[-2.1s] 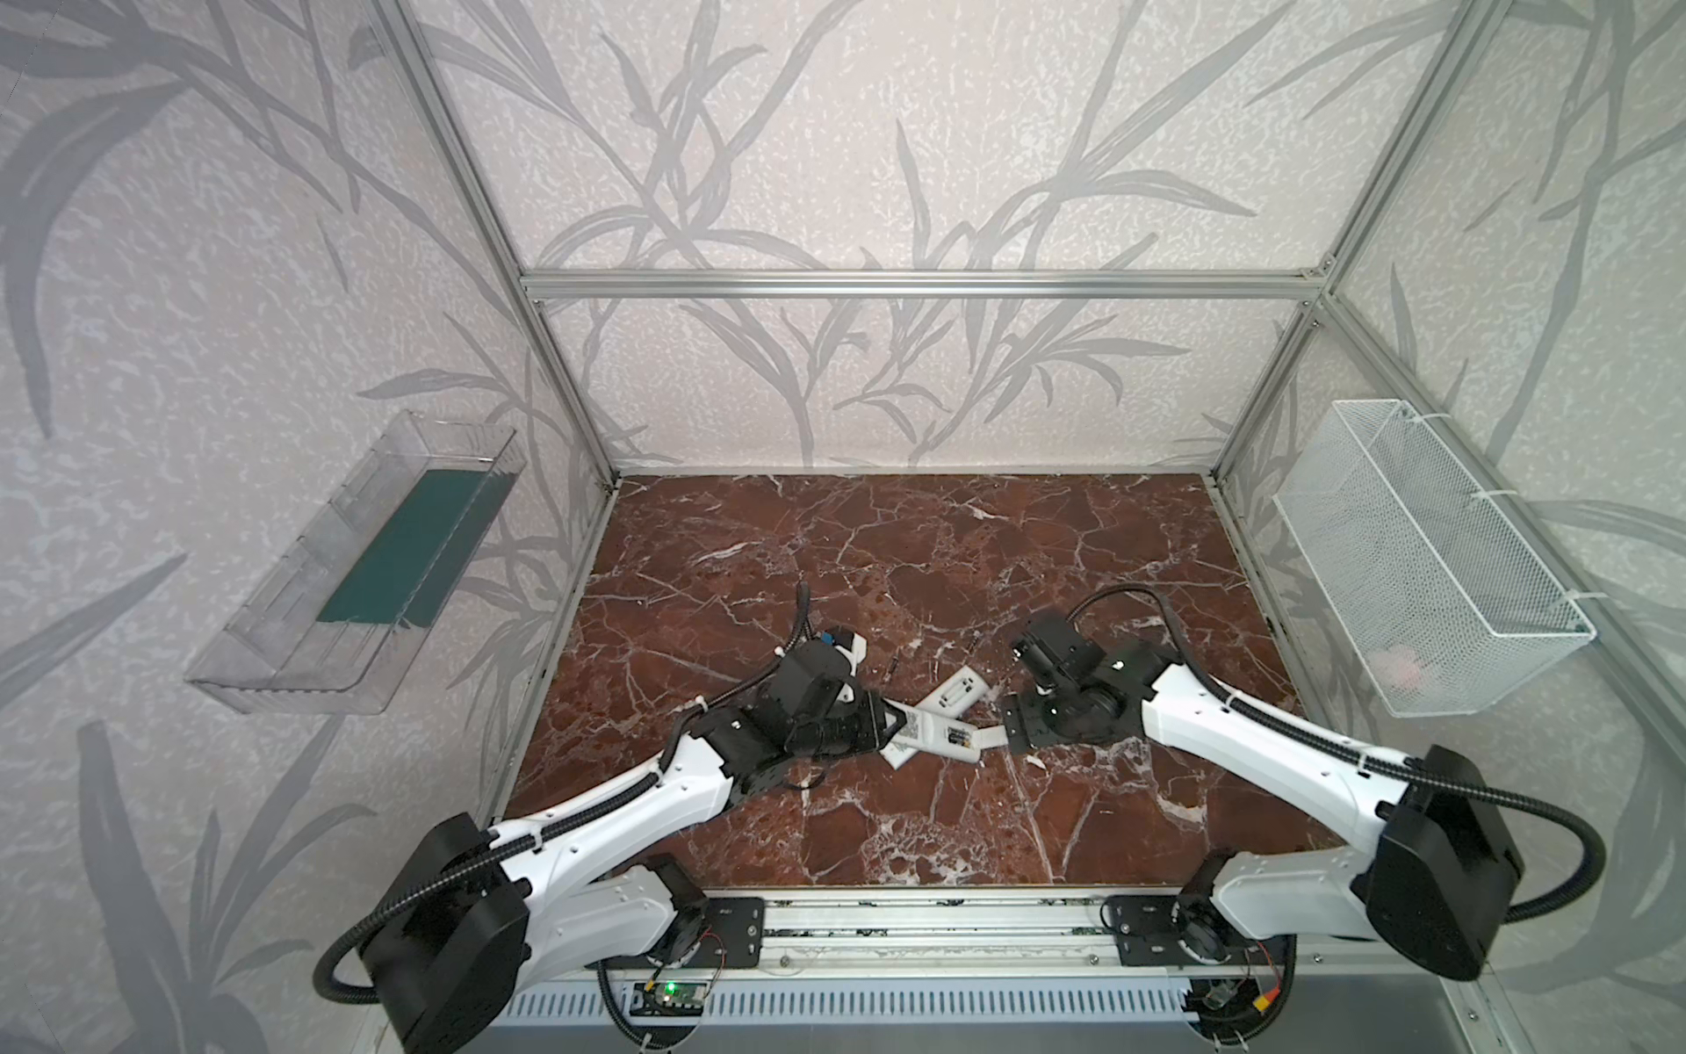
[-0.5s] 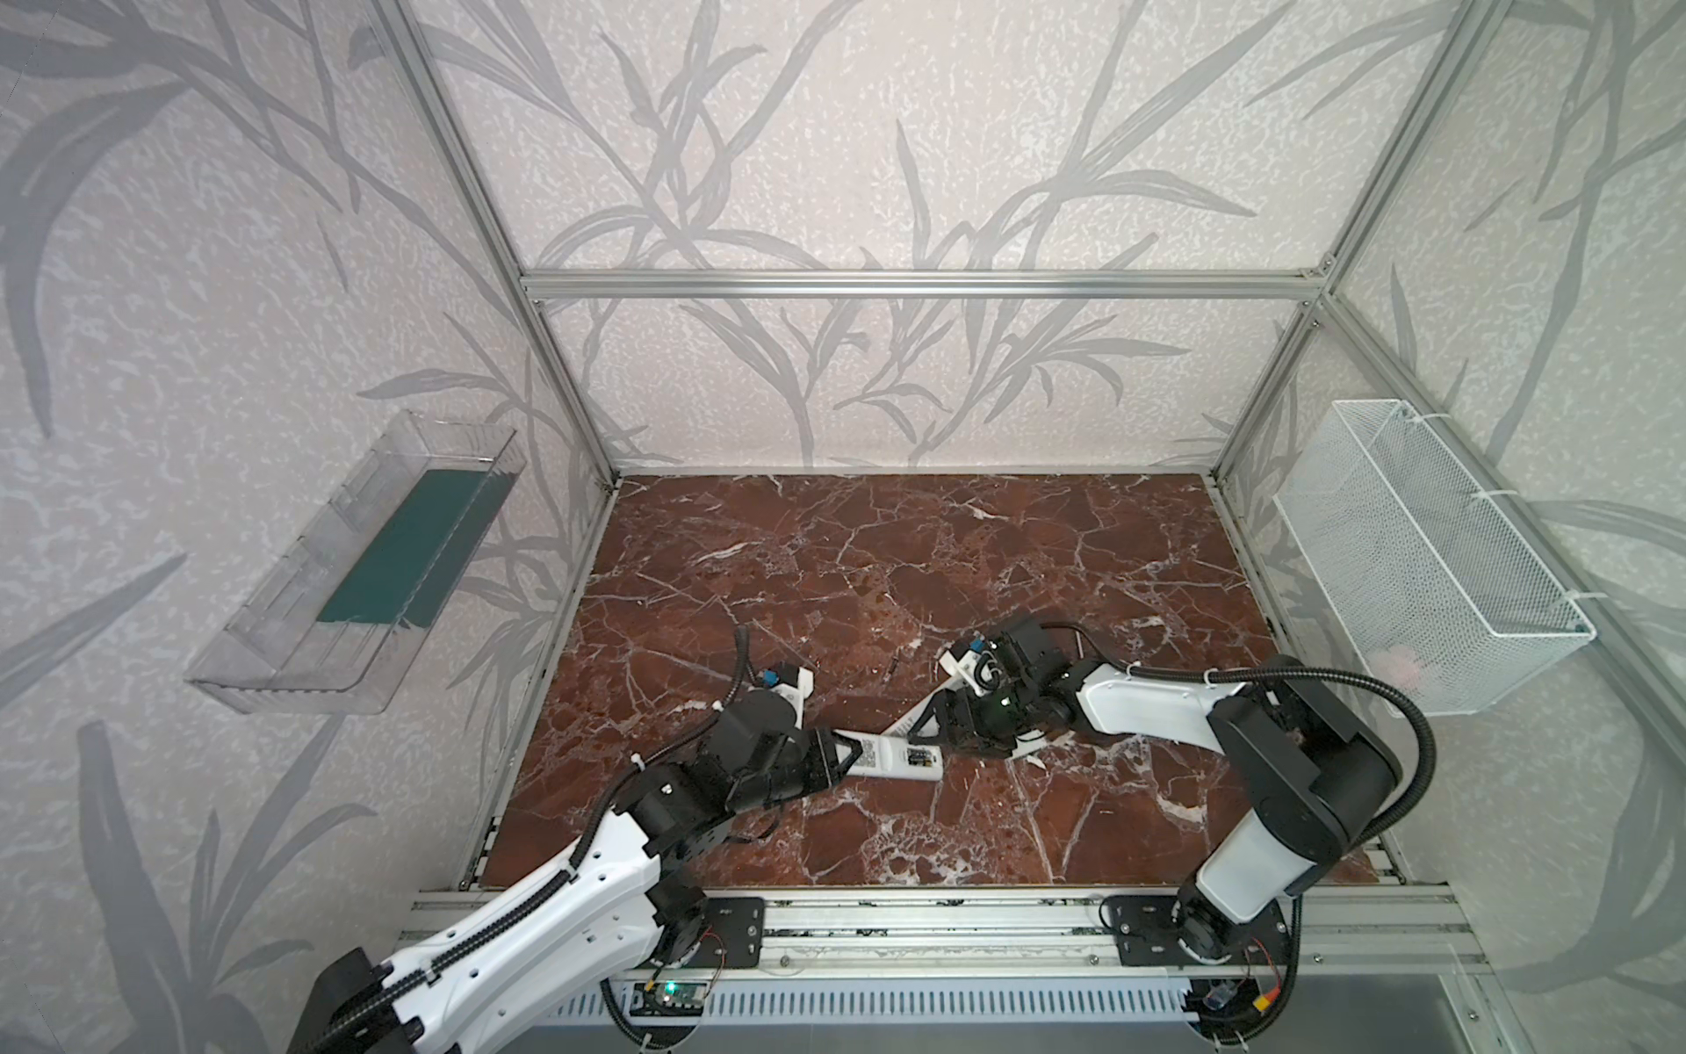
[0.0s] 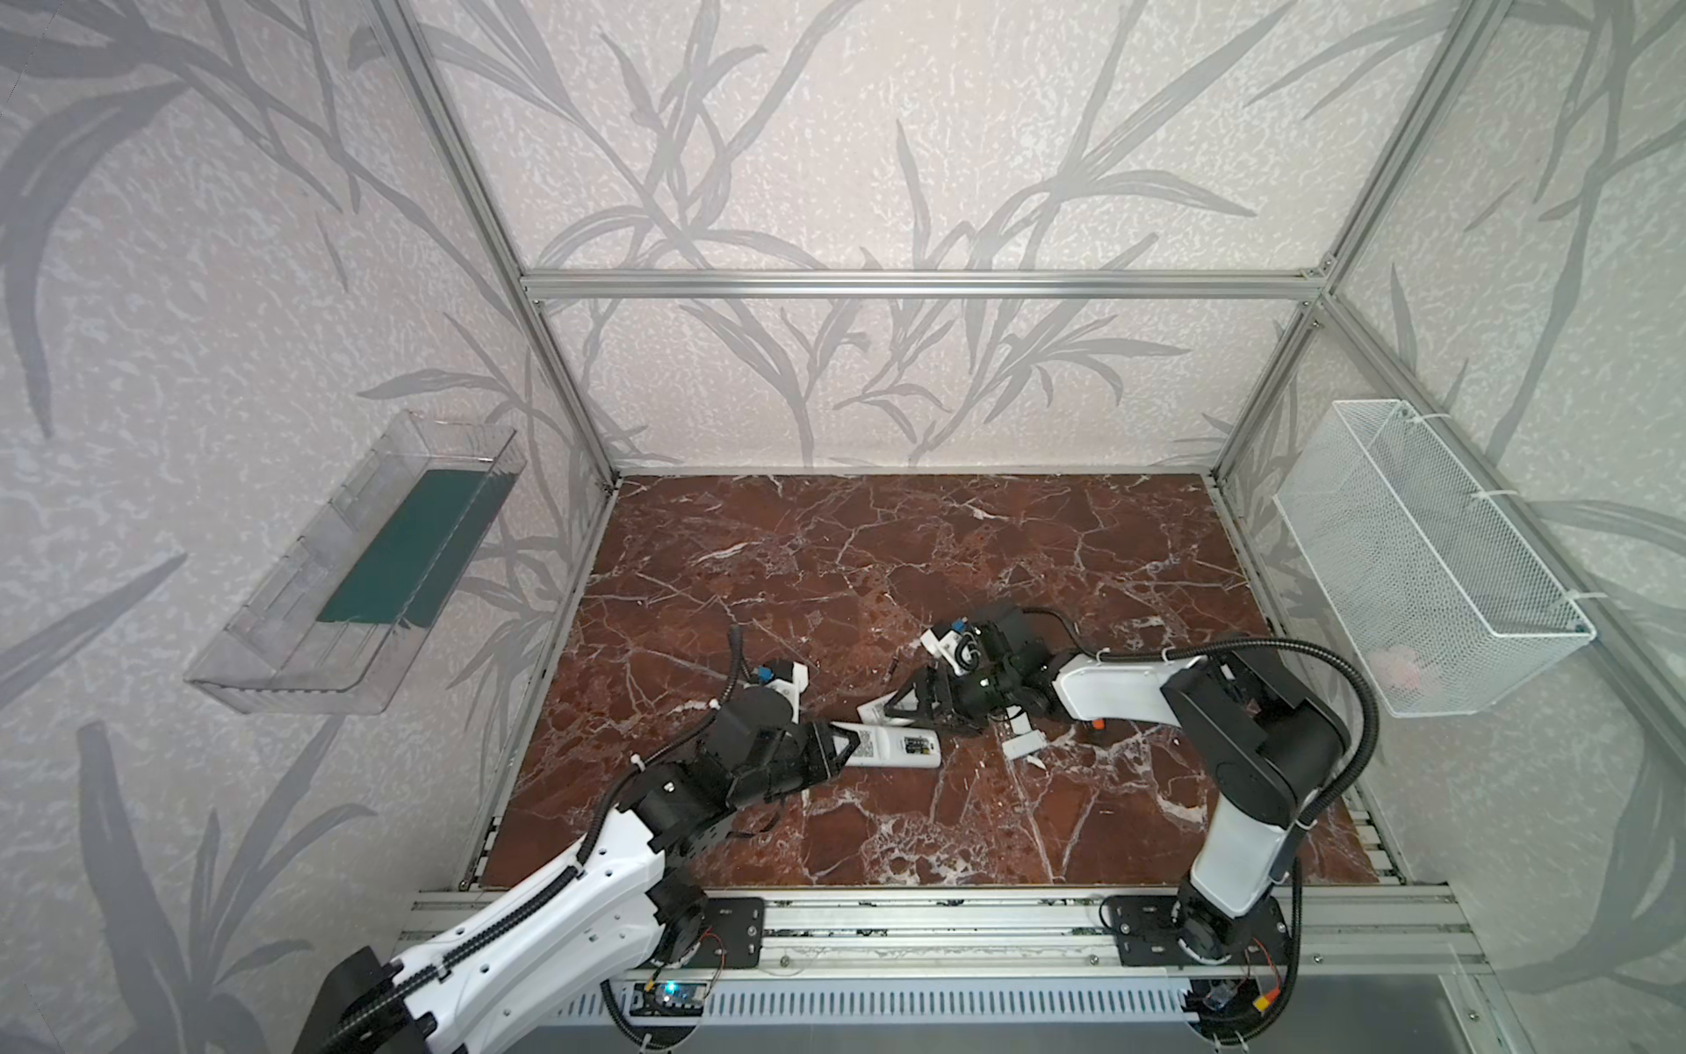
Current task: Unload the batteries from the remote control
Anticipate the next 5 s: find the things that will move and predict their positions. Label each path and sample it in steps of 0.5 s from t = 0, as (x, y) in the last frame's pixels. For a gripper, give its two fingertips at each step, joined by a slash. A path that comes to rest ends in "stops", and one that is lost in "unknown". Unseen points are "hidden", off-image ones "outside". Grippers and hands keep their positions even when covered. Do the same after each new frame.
orange-handled screwdriver: hidden hidden hidden hidden (1085, 680) (1085, 680) (1085, 680) (1083, 675) (986, 642) (944, 671) (938, 669)
robot's left gripper: (850, 745)/(857, 742) (858, 739)/(864, 736) (871, 732)/(877, 729) (848, 770)/(870, 759) (816, 767)/(850, 750) (806, 759)/(843, 743) (807, 761)/(845, 744) (813, 759)/(851, 743) (857, 668)/(898, 653) (871, 646)/(902, 625) (868, 641)/(892, 613)
robot's right gripper: (886, 713)/(918, 726) (882, 706)/(914, 717) (979, 679)/(1016, 686) (1035, 716)/(1086, 726) (1061, 734)/(1118, 742) (1068, 723)/(1107, 726) (1077, 729)/(1102, 730) (1076, 725)/(1093, 726) (996, 713)/(1009, 703) (979, 738)/(989, 722) (994, 712)/(1004, 693)

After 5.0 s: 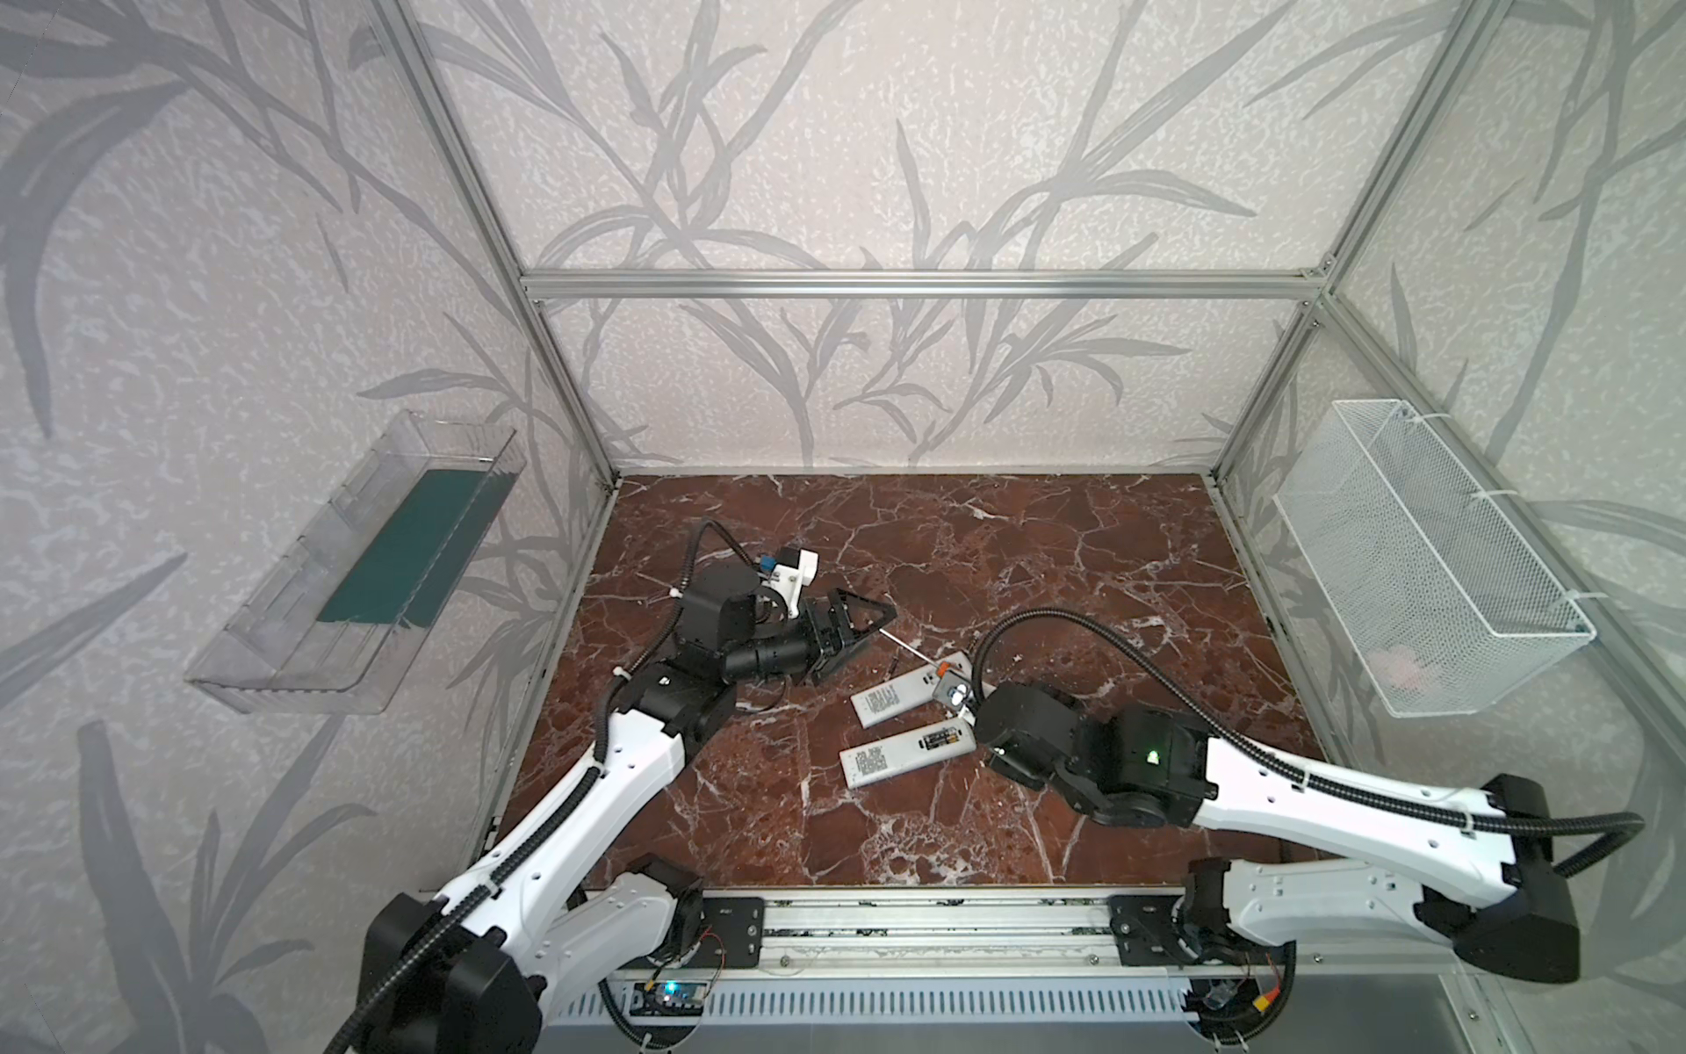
robot's left gripper: (868, 641)/(892, 613) (880, 633)/(894, 613) (886, 631)/(892, 622) (890, 629)/(890, 629) (893, 629)/(893, 628) (898, 620)/(898, 620) (902, 611)/(902, 610) stops
robot's right gripper: (994, 712)/(1004, 693) (982, 708)/(991, 689) (982, 705)/(990, 687) (984, 703)/(992, 685) (979, 716)/(1013, 661) (1035, 673)/(1101, 641) (1012, 667)/(1039, 683) (999, 652)/(1009, 665) (979, 653)/(986, 663) stops

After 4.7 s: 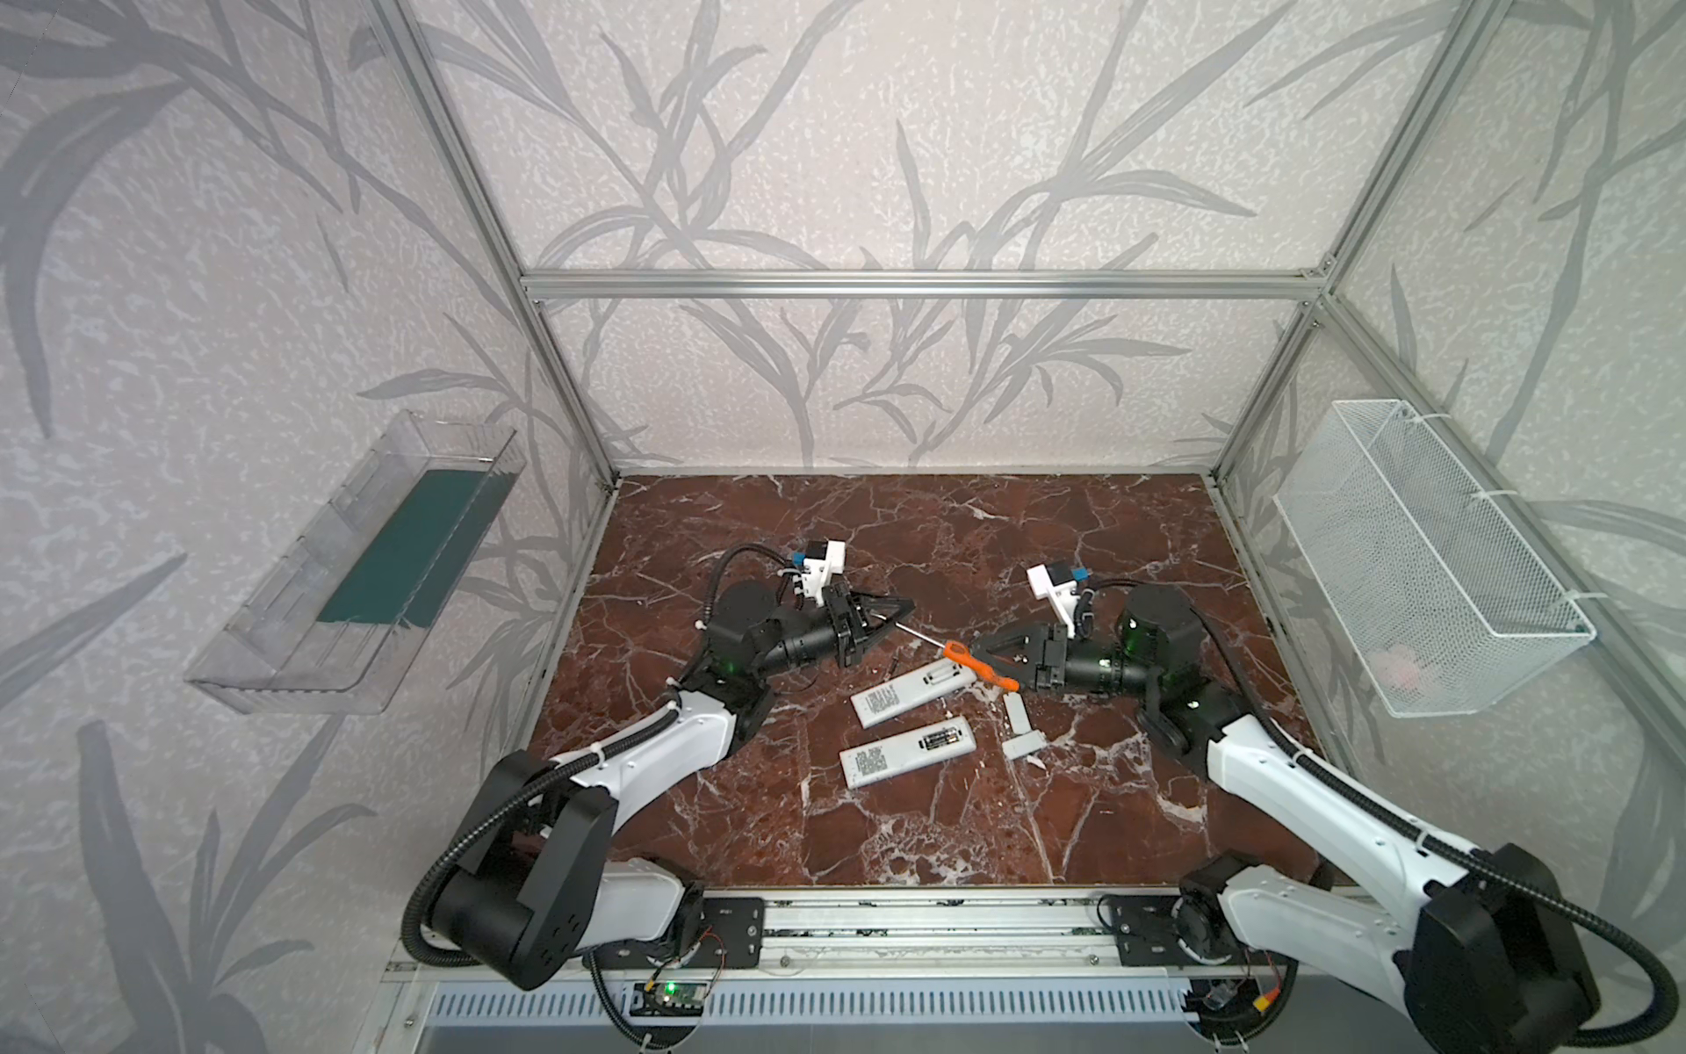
orange-handled screwdriver: (956, 656) (956, 656) (974, 658) (996, 679) (1001, 699) (1001, 702) (1015, 697) (1019, 691) (1012, 688) (1019, 698) (1025, 715)
robot's left gripper: (912, 607)/(913, 607) (912, 609)/(912, 609) (897, 629)/(903, 618) (827, 691)/(859, 690) (829, 717)/(860, 727) (847, 718)/(876, 739) (846, 741)/(868, 775) (848, 736)/(868, 772) (849, 753)/(865, 790) stops
robot's right gripper: (973, 651)/(977, 657) (970, 656)/(973, 660) (984, 657)/(990, 661) (1013, 701)/(1025, 702) (1004, 718)/(1017, 707) (989, 719)/(998, 703) (1031, 700)/(1043, 686) (1026, 692)/(1039, 680) (1024, 687)/(1037, 678) (1038, 694)/(1052, 687) (1039, 707)/(1054, 701)

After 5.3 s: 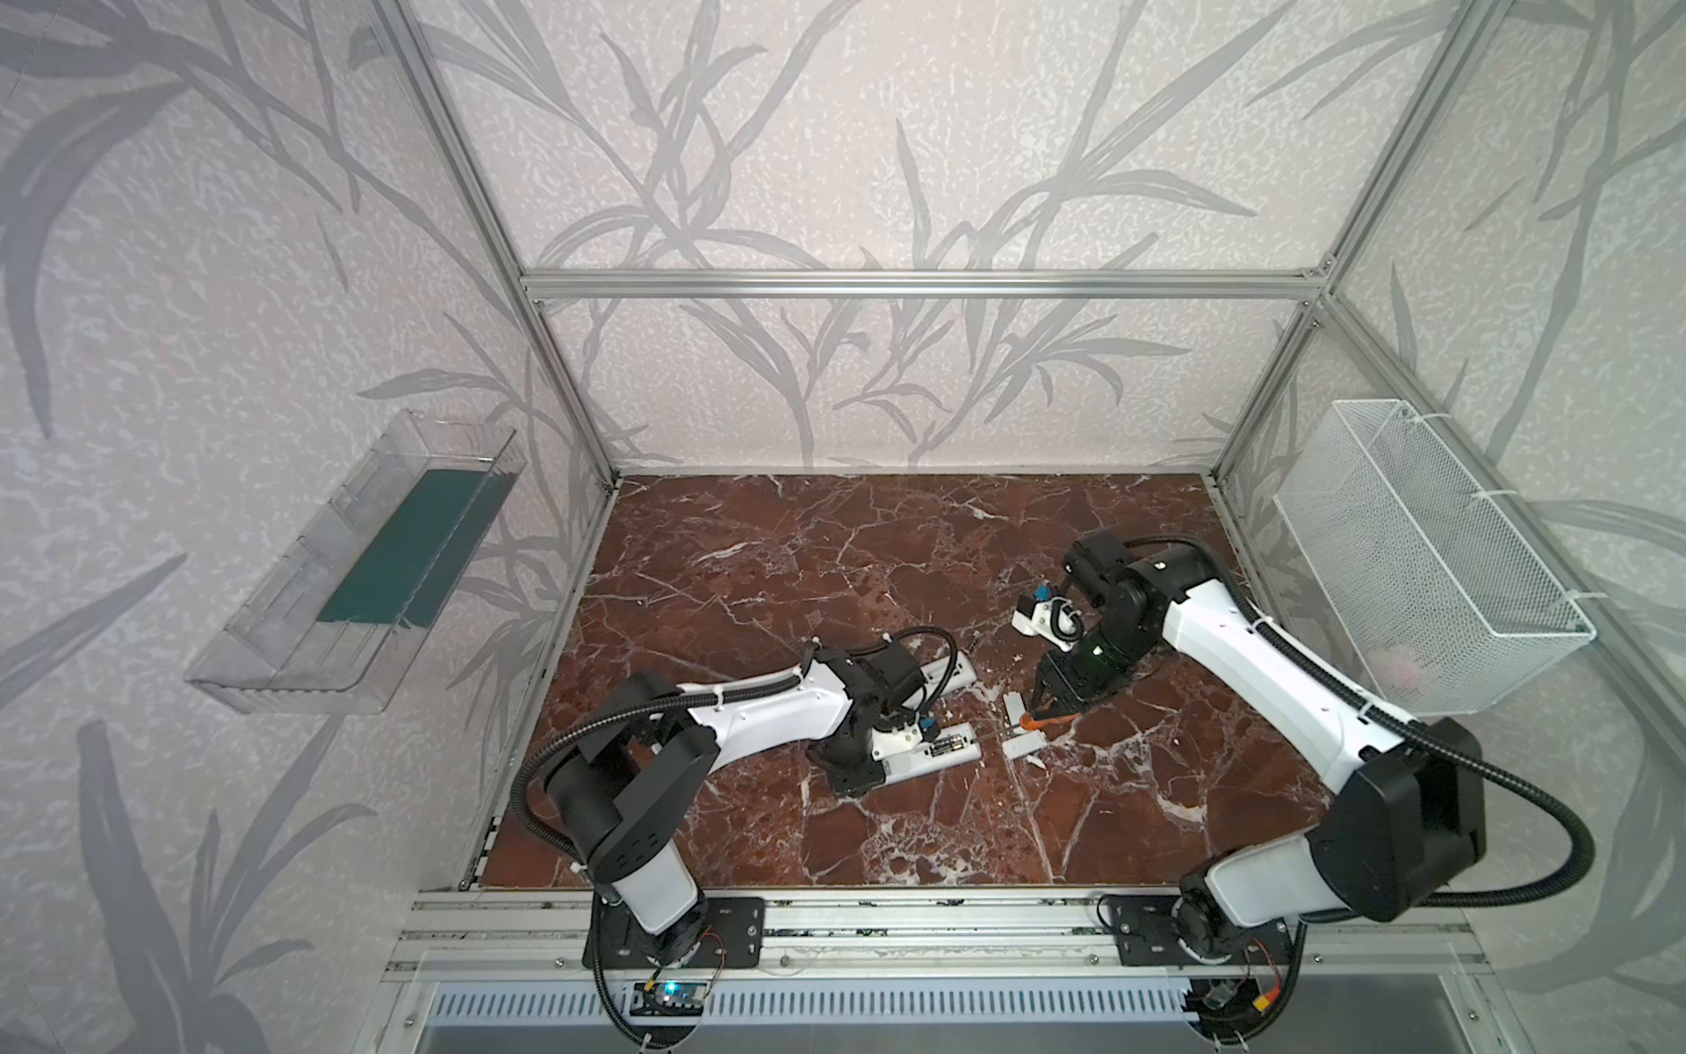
white remote control: (914, 759) (917, 762) (917, 762) (917, 762) (917, 762) (917, 762) (917, 762) (917, 762) (928, 762) (967, 757) (973, 745)
orange-handled screwdriver: (1020, 725) (1014, 727) (1009, 733) (1009, 733) (1012, 730) (1014, 727) (1012, 727) (1012, 727) (1020, 708) (1036, 686) (1037, 690)
robot's left gripper: (853, 767)/(861, 796) (853, 770)/(861, 799) (854, 769)/(862, 799) (854, 770)/(862, 799) (854, 770)/(862, 800) (854, 770)/(862, 800) (854, 770)/(862, 800) (854, 770)/(862, 799) (857, 774)/(867, 802) (917, 791)/(934, 803) (934, 790)/(951, 782)
robot's right gripper: (1033, 715)/(1048, 710) (1028, 714)/(1043, 708) (1021, 720)/(1036, 715) (1016, 720)/(1029, 716) (1012, 714)/(1026, 711) (1013, 713)/(1027, 709) (1011, 712)/(1024, 708) (1006, 712)/(1019, 708) (1017, 709)/(1031, 705) (1049, 678)/(1063, 675) (1053, 686)/(1067, 683)

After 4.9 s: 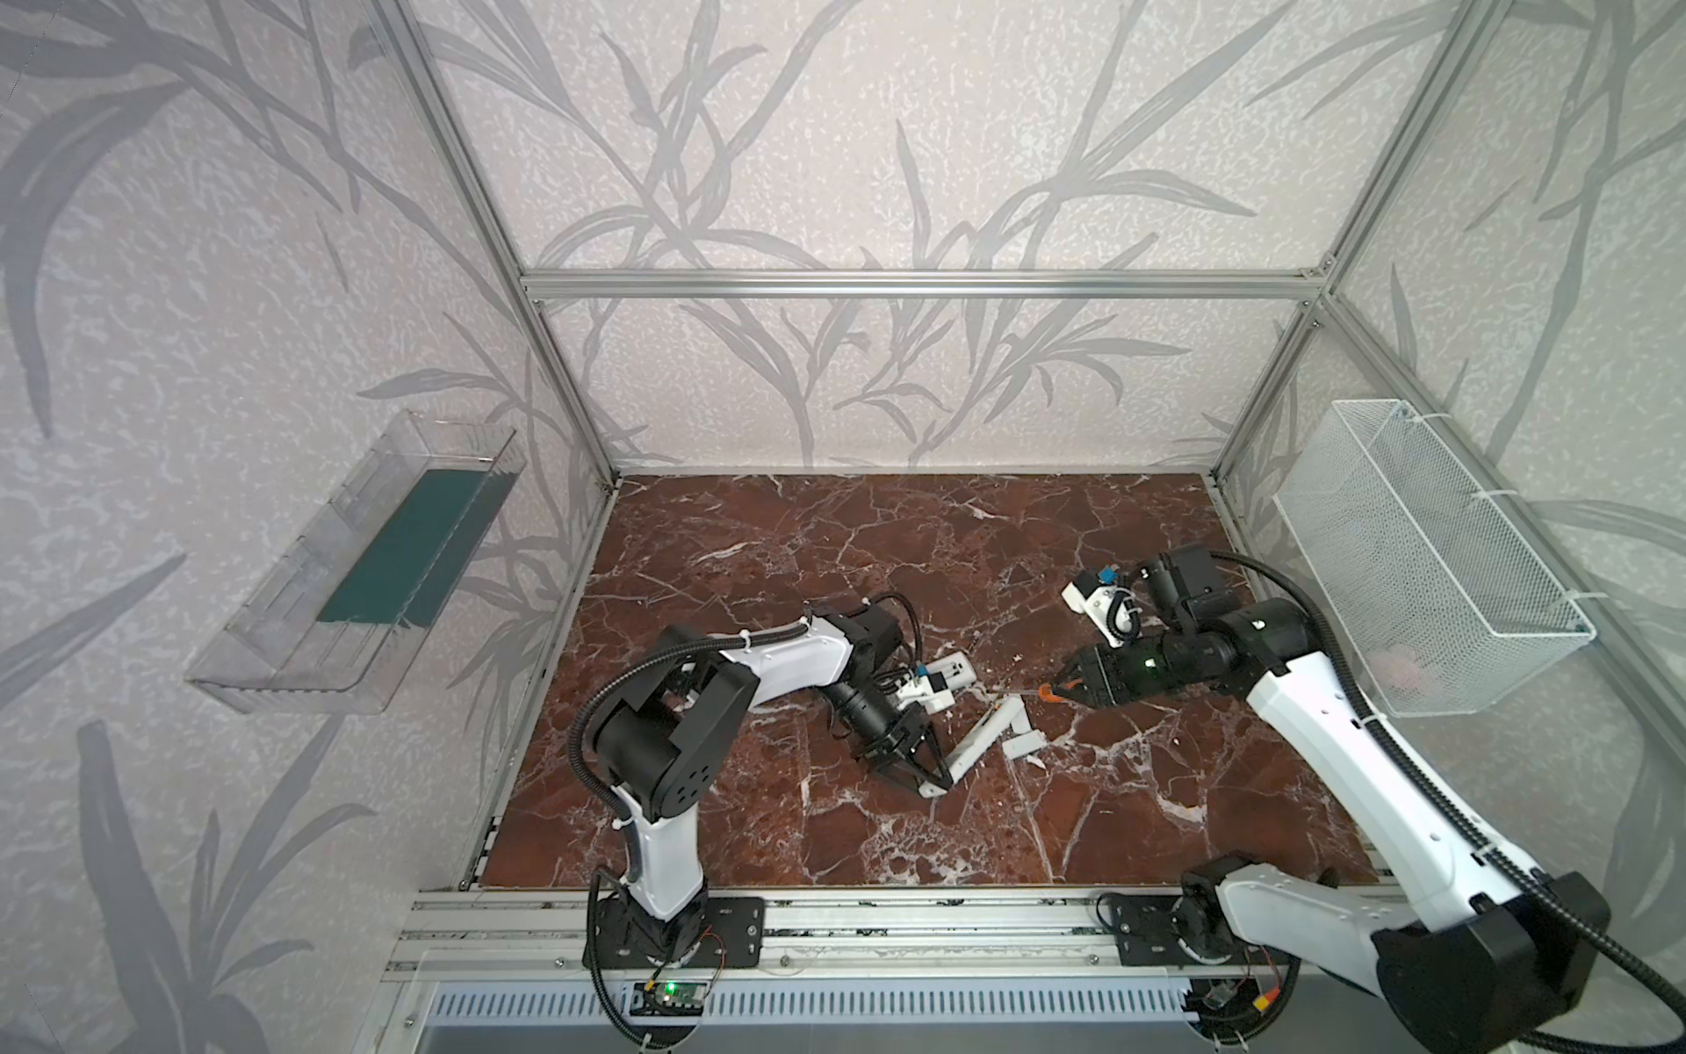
white remote control: (972, 746) (980, 740) (960, 745) (939, 749) (935, 754) (933, 754) (938, 759) (942, 763) (945, 764) (933, 757) (917, 748)
orange-handled screwdriver: (1038, 690) (1033, 688) (1030, 686) (1025, 701) (1013, 733) stops
robot's left gripper: (932, 791)/(949, 783) (946, 782)/(961, 769) (928, 772)/(948, 771) (877, 777)/(896, 797) (873, 779)/(889, 803) (870, 778)/(886, 803) (875, 782)/(892, 806) (887, 794)/(906, 811) (898, 805)/(917, 815) (879, 795)/(899, 809) (855, 778)/(876, 800)
robot's right gripper: (1054, 687)/(1068, 684) (1050, 683)/(1064, 680) (1046, 679)/(1060, 677) (1044, 694)/(1058, 694) (1021, 727)/(1036, 729) (1019, 722)/(1034, 724) (1023, 745)/(1037, 747) (1028, 732)/(1042, 734) stops

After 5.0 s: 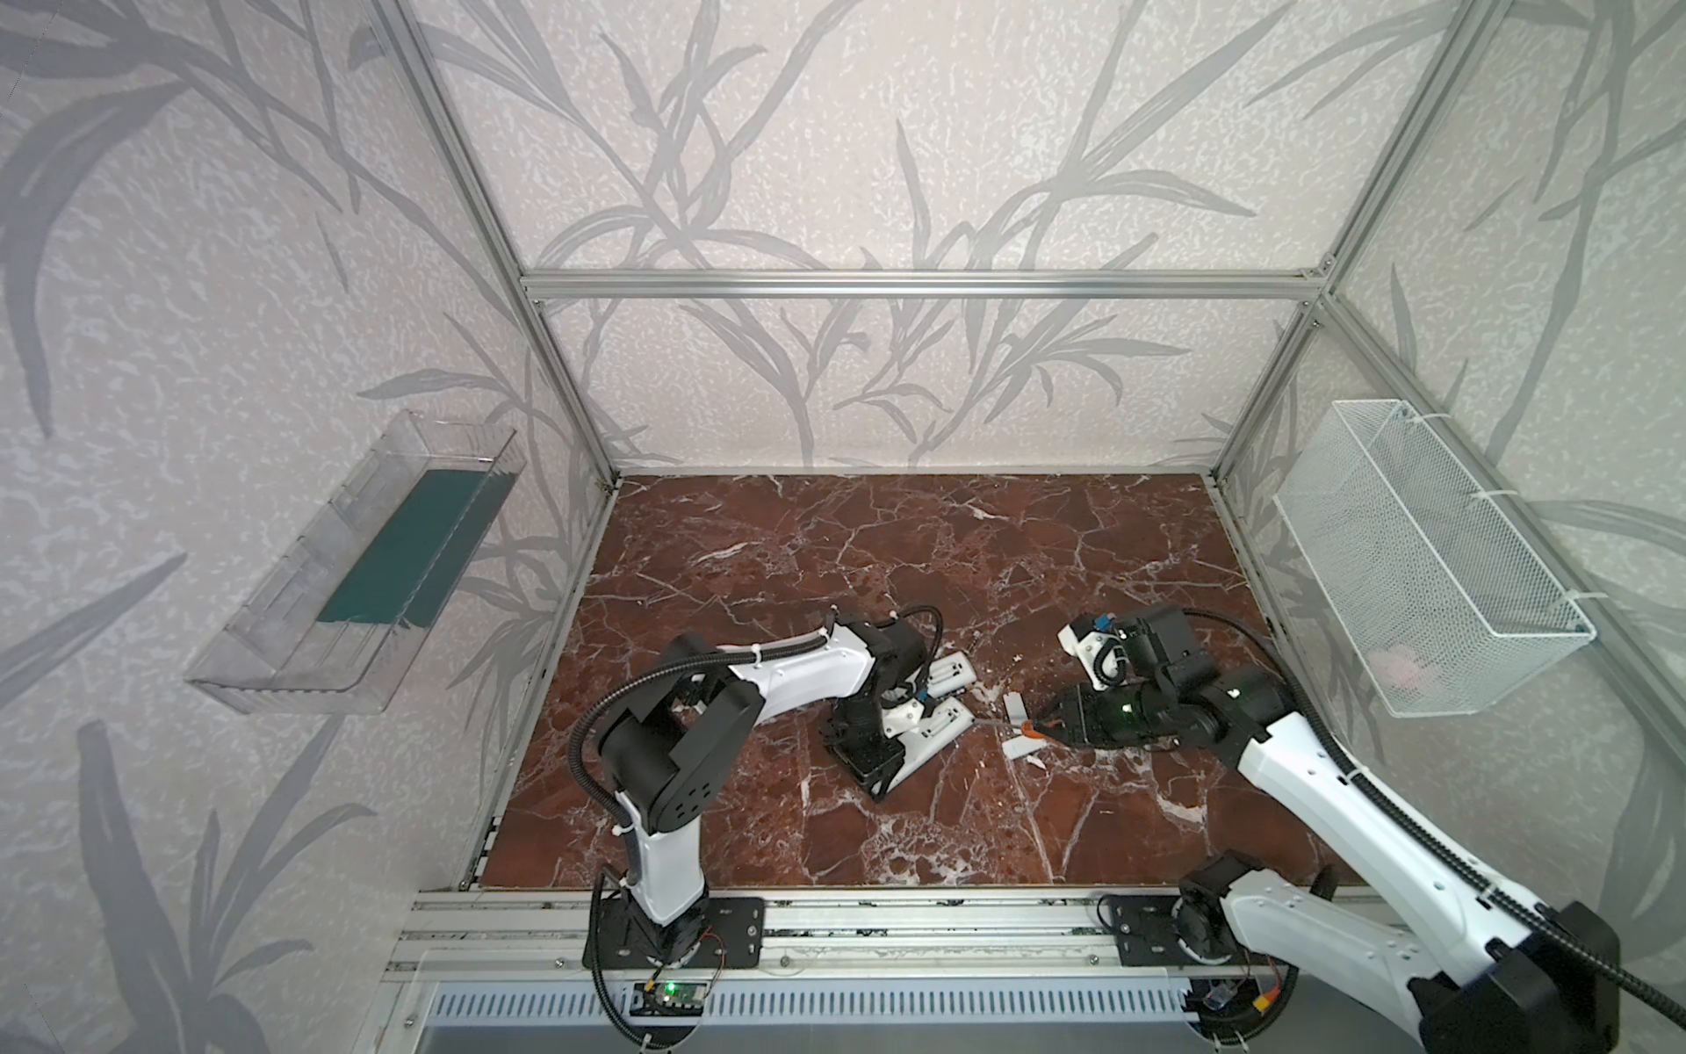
orange-handled screwdriver: (1020, 730) (1028, 719) (1030, 672) (1022, 631) (985, 648) (980, 653) (955, 684) (942, 701) (939, 702) (980, 673) (1078, 609)
robot's left gripper: (855, 778)/(876, 800) (842, 735)/(885, 783) (822, 639)/(884, 655) (875, 653)/(905, 626) (928, 619)/(949, 597) (945, 588)/(945, 587) (927, 606)/(928, 606) (930, 628)/(931, 628) (929, 628)/(930, 627) (904, 631)/(925, 621) (771, 645)/(825, 631)
robot's right gripper: (1035, 724)/(1050, 725) (1042, 716)/(1057, 716) (1051, 670)/(1065, 668) (1036, 632)/(1047, 630) (995, 654)/(1004, 649) (988, 671)/(997, 665) (981, 688)/(997, 672) (954, 743)/(970, 723) (935, 766)/(945, 754) (946, 747)/(955, 740) (1052, 660)/(1066, 664)

